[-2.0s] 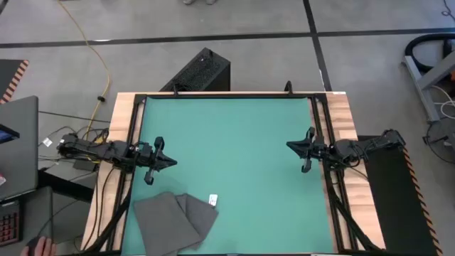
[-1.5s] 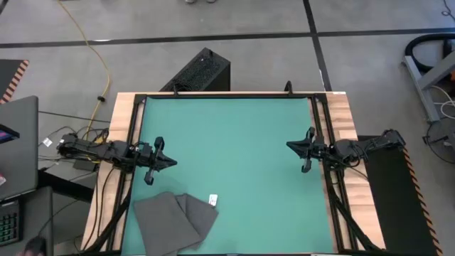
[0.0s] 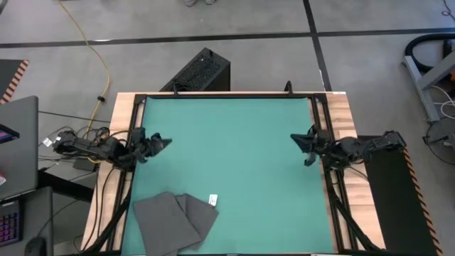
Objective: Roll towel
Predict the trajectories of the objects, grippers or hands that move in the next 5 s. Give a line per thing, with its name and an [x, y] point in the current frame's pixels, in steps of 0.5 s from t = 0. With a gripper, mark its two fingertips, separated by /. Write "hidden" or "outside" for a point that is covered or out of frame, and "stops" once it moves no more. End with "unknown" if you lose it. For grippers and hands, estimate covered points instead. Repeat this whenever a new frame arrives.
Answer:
robot's left gripper: [171, 139]/[171, 139] [175, 141]/[175, 141] [172, 142]/[172, 142] [142, 127]/[139, 130] [153, 169]/[151, 174] [144, 181]/[143, 186] [139, 190]/[141, 194] [142, 198]/[143, 202] [146, 200]/[147, 204] [145, 196]/[147, 206] [144, 207]/[147, 216]
robot's right gripper: [290, 135]/[290, 134] [300, 125]/[299, 124] [300, 125]/[300, 124] [315, 113]/[314, 112] [278, 128]/[278, 124] [246, 152]/[249, 142] [235, 163]/[238, 156] stops

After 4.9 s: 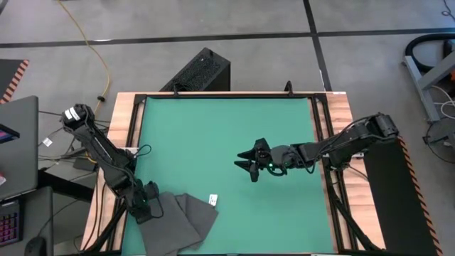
gray towel: [173, 222] [178, 214] [184, 199] [195, 172] [200, 162] [203, 157] [206, 153] [207, 149] [208, 141] [209, 137] [209, 136]
robot's left gripper: [144, 206]/[148, 216] [153, 208]/[153, 208] [174, 168]/[174, 168] [192, 131]/[192, 131] [206, 124]/[207, 124] [205, 114]/[206, 114] [206, 113]/[206, 113] [204, 105]/[204, 105] [203, 97]/[203, 97] stops
robot's right gripper: [234, 163]/[237, 155] [234, 162]/[237, 155] [232, 164]/[233, 157] [229, 169]/[230, 156] [240, 154]/[248, 148] [231, 145]/[237, 147] [218, 140]/[221, 143] [216, 145]/[218, 146] [216, 148]/[218, 149] [216, 146]/[219, 146] [217, 141]/[222, 140]

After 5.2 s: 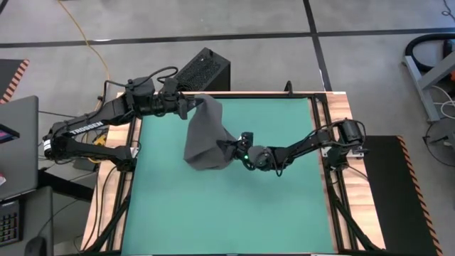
gray towel: [209, 136] [210, 135] [226, 102] [224, 121] [222, 139] [221, 149] [220, 159] stops
robot's left gripper: [202, 98]/[202, 98] [204, 100]/[204, 100] [201, 65]/[201, 65] [204, 80]/[204, 80] [199, 153]/[199, 153] [190, 182]/[188, 188] [193, 172]/[192, 182] [197, 150]/[197, 158] [203, 148]/[203, 155] [203, 156]/[202, 160] [202, 166]/[202, 166]
robot's right gripper: [217, 141]/[222, 140] [213, 129]/[213, 129] [236, 72]/[237, 72] [234, 90]/[234, 90] [236, 154]/[236, 154] [234, 190]/[238, 183] [235, 195]/[240, 185] [227, 185]/[232, 176] [226, 186]/[232, 178] [225, 186]/[232, 178] [224, 176]/[230, 167]

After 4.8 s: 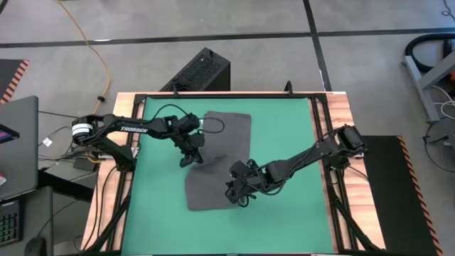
robot's left gripper: [203, 162]/[203, 162] [205, 154]/[205, 154] [205, 153]/[203, 160] [205, 149]/[205, 156] [205, 154]/[204, 161] [202, 169]/[202, 169] [199, 181]/[199, 181] [199, 188]/[199, 188] [197, 188]/[197, 188] [199, 189]/[198, 192] [195, 186]/[193, 193]
robot's right gripper: [225, 184]/[231, 175] [220, 168]/[226, 159] [221, 172]/[226, 163] [221, 176]/[227, 167] [221, 176]/[226, 167] [221, 176]/[227, 168] [223, 177]/[228, 168] [218, 185]/[222, 174] [210, 191]/[213, 180] [203, 197]/[206, 187] [203, 196]/[207, 186]

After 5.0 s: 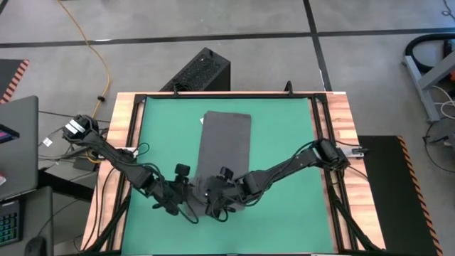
robot's left gripper: [195, 186]/[193, 193] [194, 179]/[196, 186] [194, 178]/[192, 185] [197, 173]/[194, 179] [198, 174]/[194, 179] [199, 175]/[195, 180] [194, 183]/[191, 187] [193, 187]/[193, 188] stops
robot's right gripper: [203, 196]/[207, 186] [204, 192]/[209, 183] [208, 202]/[213, 192] [214, 205]/[218, 195] [214, 205]/[218, 195] [214, 205]/[219, 195] [214, 205]/[219, 195] [214, 204]/[218, 194] [210, 204]/[215, 194] [203, 200]/[202, 189] [201, 195]/[198, 185]

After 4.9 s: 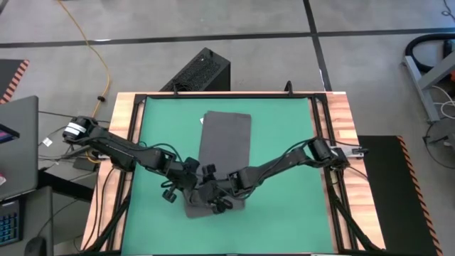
robot's left gripper: [192, 188]/[192, 188] [193, 188]/[193, 188] [190, 187]/[190, 187] [189, 186]/[189, 186] [189, 185]/[189, 185] [192, 186]/[192, 186] [190, 174]/[190, 174] [194, 167]/[194, 169] [199, 170]/[196, 179] [203, 173]/[200, 183] [197, 191]/[194, 196]
robot's right gripper: [201, 193]/[199, 183] [199, 192]/[197, 182] [199, 191]/[196, 182] [199, 192]/[196, 182] [197, 191]/[194, 182] [199, 182]/[199, 181] [208, 166]/[208, 166] [212, 163]/[212, 162] [212, 171]/[212, 171] [214, 176]/[214, 176] [215, 175]/[215, 175]

